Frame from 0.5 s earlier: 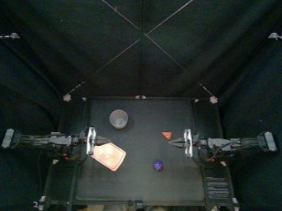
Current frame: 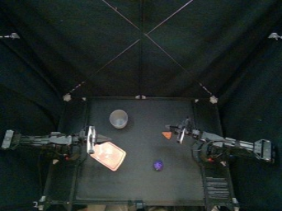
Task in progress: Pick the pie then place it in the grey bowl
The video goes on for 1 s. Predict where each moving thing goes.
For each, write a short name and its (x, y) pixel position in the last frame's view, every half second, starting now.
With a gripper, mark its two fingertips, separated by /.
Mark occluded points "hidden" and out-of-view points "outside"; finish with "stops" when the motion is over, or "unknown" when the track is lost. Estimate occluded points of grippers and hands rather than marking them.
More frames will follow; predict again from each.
right gripper: (166, 126)/(165, 127) (165, 131)/(164, 133) (169, 131)/(164, 137)

